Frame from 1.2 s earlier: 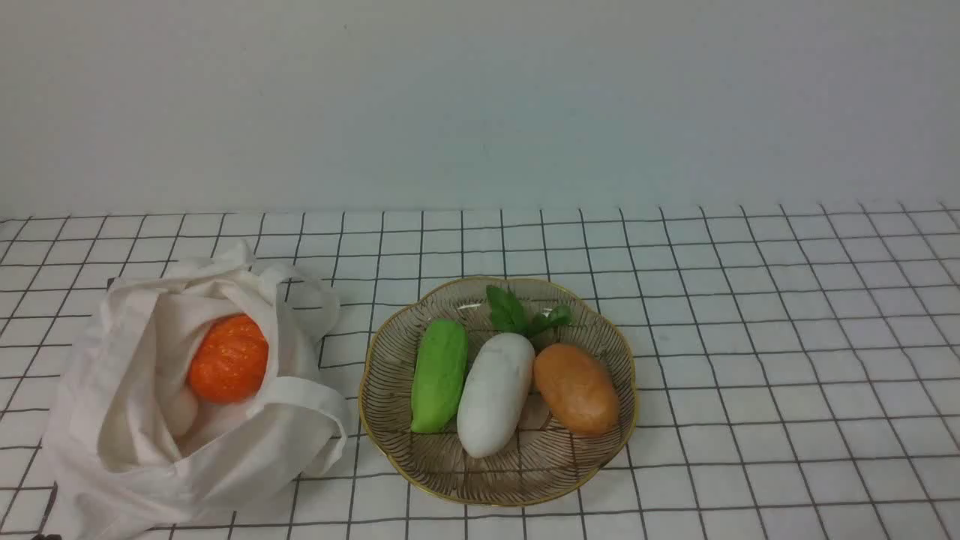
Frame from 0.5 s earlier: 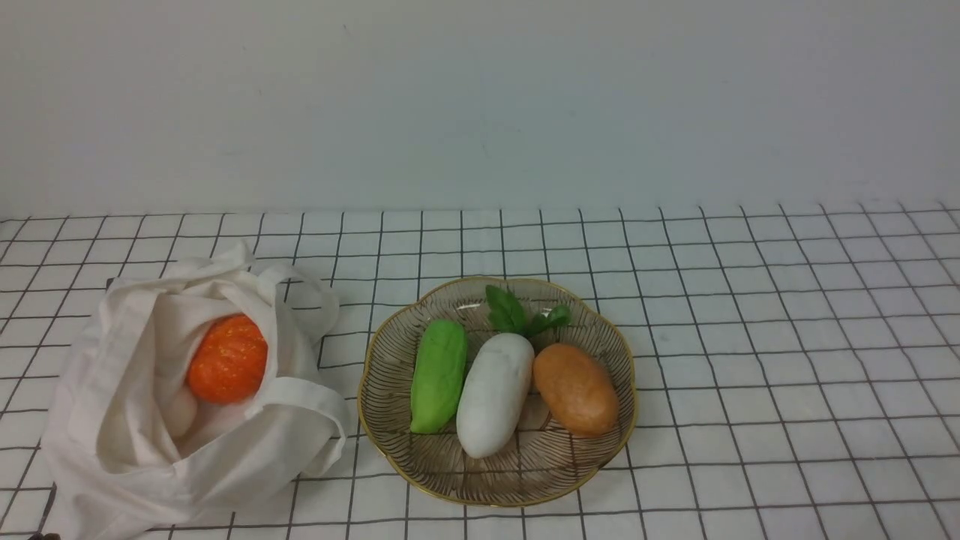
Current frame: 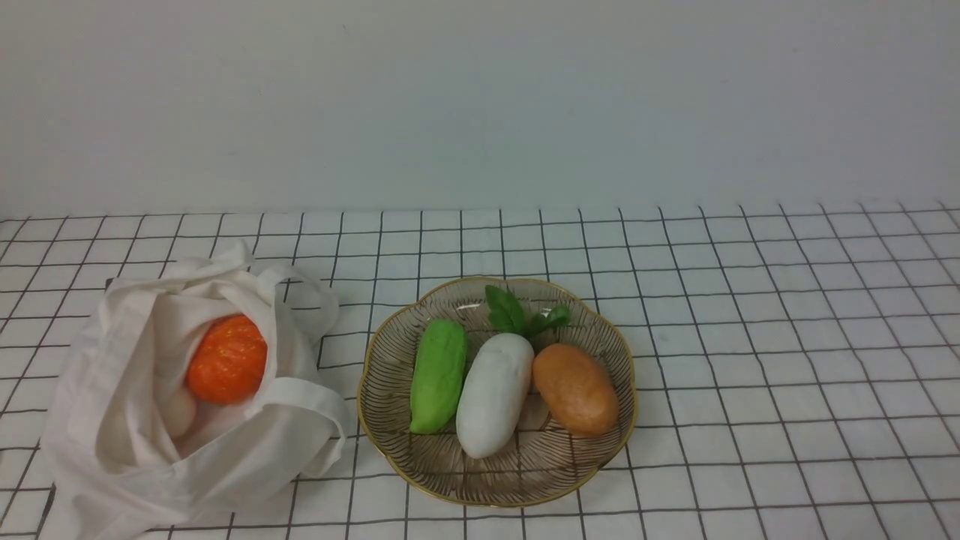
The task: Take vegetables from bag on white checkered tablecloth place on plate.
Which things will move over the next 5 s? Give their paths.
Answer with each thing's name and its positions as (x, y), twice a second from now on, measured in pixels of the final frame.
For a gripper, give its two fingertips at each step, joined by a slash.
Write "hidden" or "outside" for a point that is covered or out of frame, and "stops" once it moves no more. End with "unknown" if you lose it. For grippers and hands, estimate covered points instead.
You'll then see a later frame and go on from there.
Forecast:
orange pumpkin: (230, 359) (230, 359) (230, 359) (229, 359) (226, 358) (214, 347) (226, 331) (375, 296) (486, 267) (487, 283) (498, 305)
robot's left gripper: outside (57, 346)/(57, 346) (219, 367)/(219, 367) (222, 342)/(241, 353) (205, 349)/(253, 383) (201, 345)/(241, 371) (174, 314)/(220, 332) (290, 257)/(333, 266) (457, 260)/(493, 274) (462, 283)/(496, 296) (455, 251)/(507, 272)

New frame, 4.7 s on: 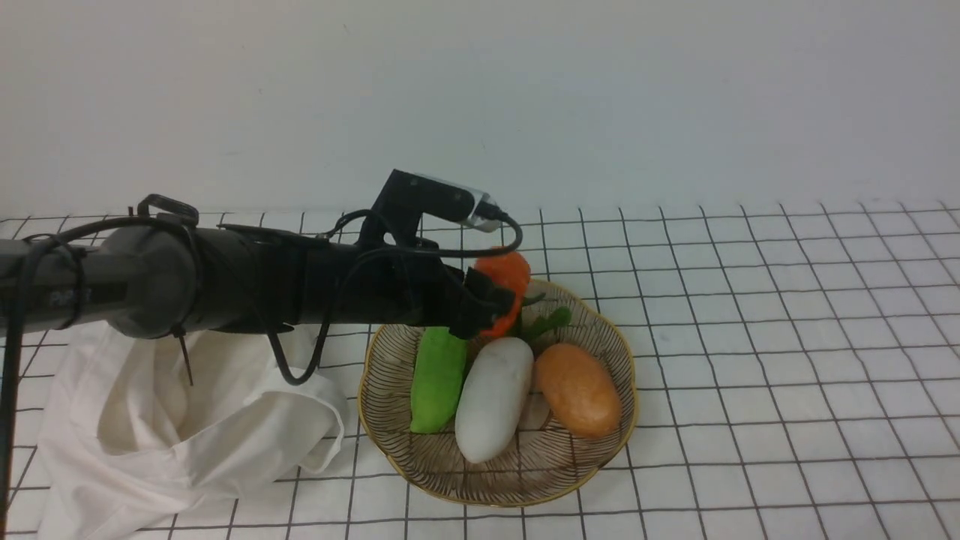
robot's left gripper: (467, 283)/(510, 300) (440, 177)/(467, 185) (277, 90)/(277, 90) (198, 98)/(198, 98) outside (21, 426)/(21, 426) outside outside stops

